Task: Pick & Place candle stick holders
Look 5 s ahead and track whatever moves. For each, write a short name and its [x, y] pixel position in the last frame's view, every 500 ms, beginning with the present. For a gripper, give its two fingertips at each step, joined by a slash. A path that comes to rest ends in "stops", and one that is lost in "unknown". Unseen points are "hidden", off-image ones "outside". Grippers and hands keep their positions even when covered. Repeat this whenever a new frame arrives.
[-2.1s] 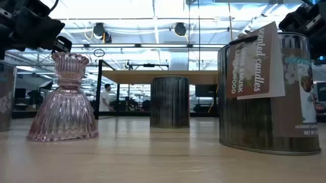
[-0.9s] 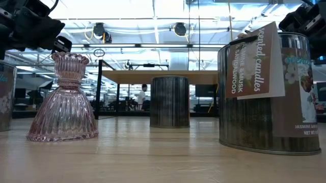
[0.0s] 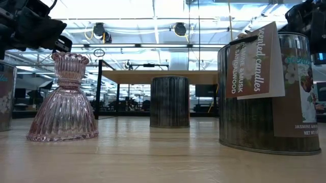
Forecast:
robot's left gripper: [64, 24]/[62, 23] [71, 8]/[70, 7] [71, 9]/[69, 7] [71, 9]/[69, 7] [71, 9]/[69, 7] [71, 9]/[69, 7] [71, 10]/[69, 8] stops
robot's right gripper: [250, 43]/[250, 43] [253, 12]/[253, 12] outside [270, 25]/[270, 25] [277, 21]/[275, 25] [276, 23]/[262, 40] [292, 41]/[265, 56] [288, 69]/[262, 78] [297, 74]/[267, 83] [295, 74]/[266, 82] [303, 86]/[276, 92]

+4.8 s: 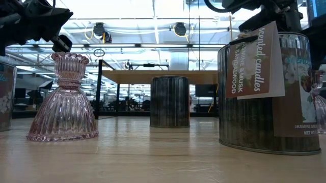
pink ribbed glass candlestick holder: [314, 104] [311, 104] [309, 105] [263, 58] [222, 35] [202, 41] [201, 55] [203, 62] [202, 64] stops
robot's right gripper: [304, 85]/[274, 91] [296, 88]/[282, 91] [291, 89]/[287, 90] [259, 49]/[257, 50] [215, 20]/[215, 21] [204, 35]/[204, 35] [202, 49]/[203, 50] [204, 59]/[205, 59] [203, 62]/[204, 62] stops

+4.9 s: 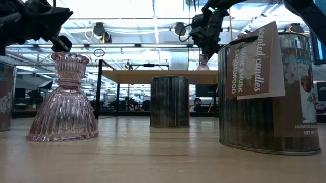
robot's left gripper: [71, 11]/[70, 10] [71, 11]/[70, 9] [71, 11]/[70, 10] [71, 11]/[70, 10] [71, 11]/[70, 9] [71, 11]/[70, 10] [71, 10]/[70, 9] outside outside outside [82, 1]/outside
robot's right gripper: [204, 61]/[206, 62] [202, 60]/[204, 62] [201, 60]/[203, 61] [200, 60]/[202, 61] [200, 57]/[202, 59] [202, 41]/[204, 43] [216, 7]/[217, 10] outside outside outside outside

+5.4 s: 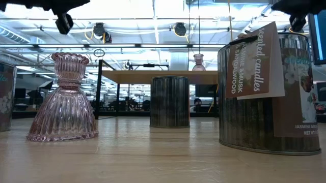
robot's left gripper: [90, 1]/outside [95, 26]/[95, 24] [82, 50]/[82, 48] [66, 74]/[66, 74] [69, 76]/[70, 75] [69, 76]/[70, 75] [69, 76]/[70, 75] [70, 76]/[70, 75] [69, 79]/[75, 74] [65, 91]/[72, 88] [63, 95]/[69, 93]
robot's right gripper: [269, 7]/[269, 7] [259, 27]/[259, 27] [257, 35]/[257, 36] stops

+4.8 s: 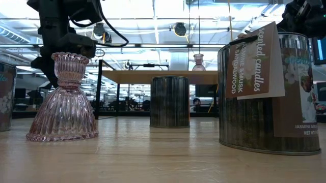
pale green ribbed glass candlestick holder: hidden hidden [69, 79] [124, 37] [153, 23] [165, 25] [172, 32] [179, 39] [182, 41] [184, 51] [185, 53]
robot's left gripper: [63, 95]/[69, 93] [65, 94]/[67, 93] [66, 81]/[67, 79] [122, 25]/[123, 22] [144, 17]/[145, 15] [159, 17]/[160, 15] [170, 15]/[171, 13] [174, 30]/[175, 29] [175, 33]/[176, 32] [178, 44]/[179, 43] [176, 47]/[177, 46]
robot's right gripper: [257, 35]/[257, 35] [257, 35]/[257, 35] [257, 35]/[257, 35] [257, 35]/[257, 35] [257, 36]/[257, 36] [250, 19]/[250, 19] [228, 13]/[228, 13] [216, 12]/[216, 12] [206, 25]/[206, 25] [211, 32]/[211, 32] [211, 33]/[211, 33]

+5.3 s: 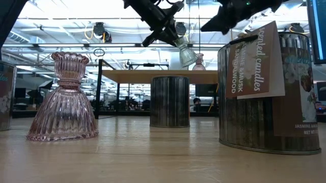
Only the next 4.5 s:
pale green ribbed glass candlestick holder: [186, 53] [189, 49] [192, 45] [192, 44] [192, 46] [197, 50] [202, 52] [206, 52] [204, 55] [209, 59]
robot's left gripper: [179, 45]/[180, 44] [178, 43]/[180, 42] [184, 37]/[185, 35] [184, 36]/[185, 35] [183, 38]/[187, 32] [175, 30]/[180, 20] [161, 35]/[167, 28] [158, 44]/[165, 38] stops
robot's right gripper: [200, 30]/[200, 30] [190, 35]/[191, 37] [183, 38]/[186, 41] [183, 40]/[184, 42] [182, 40]/[184, 41] [187, 46]/[189, 47] [193, 48]/[196, 49] [196, 48]/[200, 49] [196, 50]/[200, 51] [201, 53]/[205, 55]

